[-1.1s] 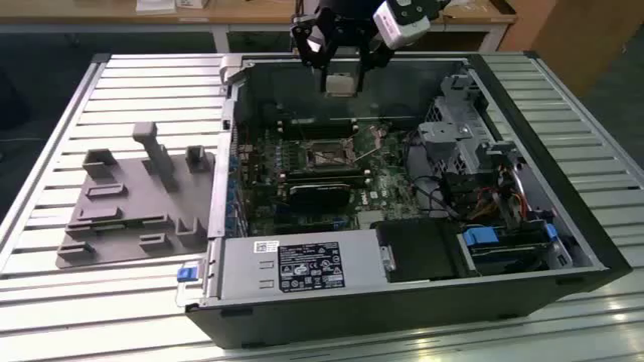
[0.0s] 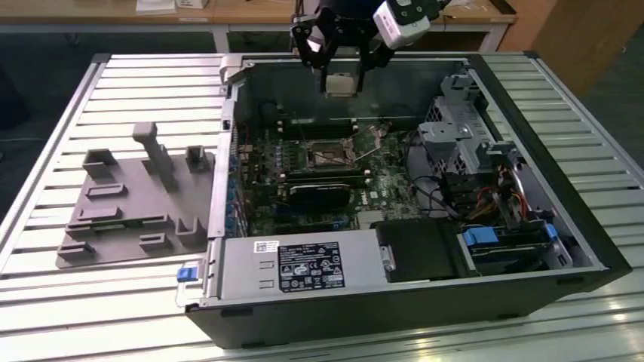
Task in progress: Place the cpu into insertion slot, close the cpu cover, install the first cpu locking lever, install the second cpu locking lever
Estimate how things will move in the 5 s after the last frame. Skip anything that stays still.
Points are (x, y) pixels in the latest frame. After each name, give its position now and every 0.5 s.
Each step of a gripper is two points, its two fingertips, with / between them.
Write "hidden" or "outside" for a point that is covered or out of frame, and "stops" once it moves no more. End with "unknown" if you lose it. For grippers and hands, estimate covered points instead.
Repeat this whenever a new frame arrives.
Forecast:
silver cpu chip: (340, 85) (340, 88) (341, 91) (341, 94) (341, 97) (341, 102) (341, 107) (339, 112) (338, 116) (338, 119) (338, 121)
gripper: (354, 96)/(325, 95) (354, 96)/(325, 95) (354, 98)/(325, 98) (353, 103)/(325, 102) (354, 106)/(326, 106) (354, 110)/(326, 110) (354, 114)/(326, 115) (352, 119)/(325, 119) (350, 122)/(323, 123) (351, 126)/(324, 125) (351, 129)/(325, 127)

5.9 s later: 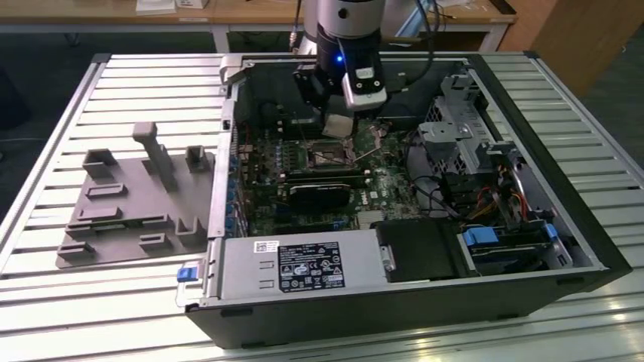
gripper: (352, 136)/(326, 129) (352, 138)/(328, 130) (353, 140)/(329, 130) (353, 142)/(330, 131) (353, 143)/(331, 131) (352, 145)/(332, 132) (352, 147)/(334, 132) (352, 148)/(335, 133) (351, 150)/(336, 133) stops

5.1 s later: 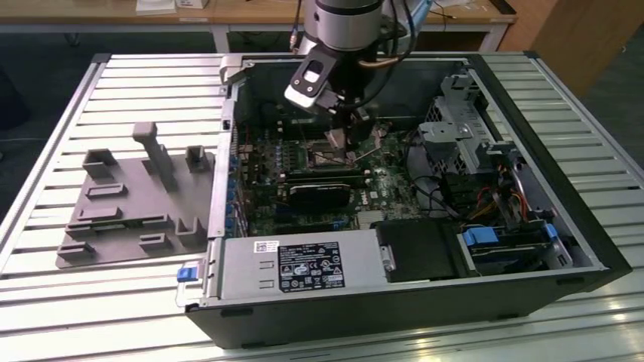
gripper: (349, 154)/(339, 135) (348, 157)/(340, 138) (346, 159)/(340, 141) (345, 159)/(339, 141) (343, 160)/(338, 141) (342, 160)/(338, 142) (342, 161)/(338, 143) (341, 161)/(337, 143) (339, 159)/(335, 142) stops

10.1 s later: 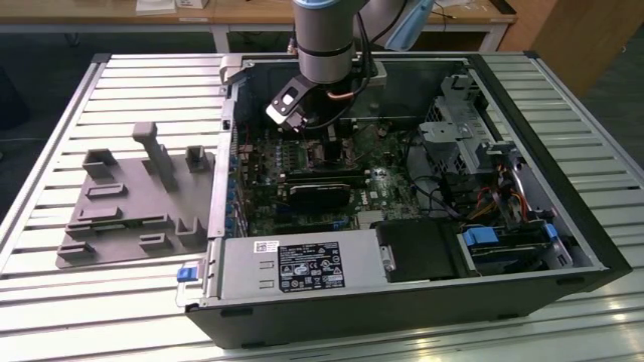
gripper: (330, 167)/(327, 150) (330, 168)/(327, 148) (330, 167)/(327, 147) (330, 164)/(327, 144) (331, 160)/(327, 140) (331, 158)/(328, 138) (331, 157)/(328, 138) (331, 154)/(328, 142) (330, 150)/(329, 147) stops

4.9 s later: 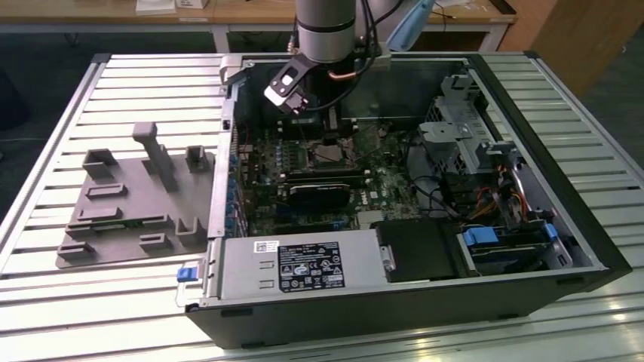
gripper: (330, 148)/(330, 148) (330, 145)/(330, 145) (331, 141)/(330, 141) (331, 138)/(331, 138) (331, 138)/(331, 138) (331, 138)/(331, 138) (331, 138)/(331, 138) (336, 138)/(336, 138) (343, 138)/(343, 137) (351, 137)/(351, 137) (360, 137)/(360, 137)

